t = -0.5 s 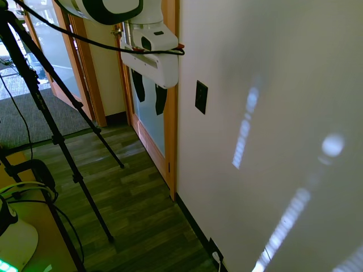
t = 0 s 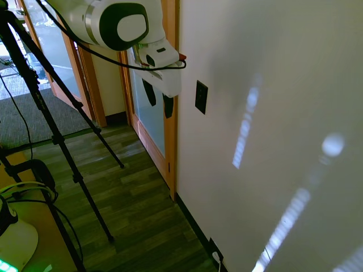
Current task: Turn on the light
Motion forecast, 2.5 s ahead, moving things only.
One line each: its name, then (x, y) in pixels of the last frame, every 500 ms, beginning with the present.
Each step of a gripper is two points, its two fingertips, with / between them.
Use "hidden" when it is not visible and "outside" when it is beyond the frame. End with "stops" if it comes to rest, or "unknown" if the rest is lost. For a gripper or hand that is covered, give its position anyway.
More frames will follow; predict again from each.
robot gripper: (154, 105)/(168, 117) (165, 102)/(179, 114) (177, 99)/(189, 111) (189, 96)/(200, 108) (193, 98)/(202, 107) (197, 101)/(203, 106)

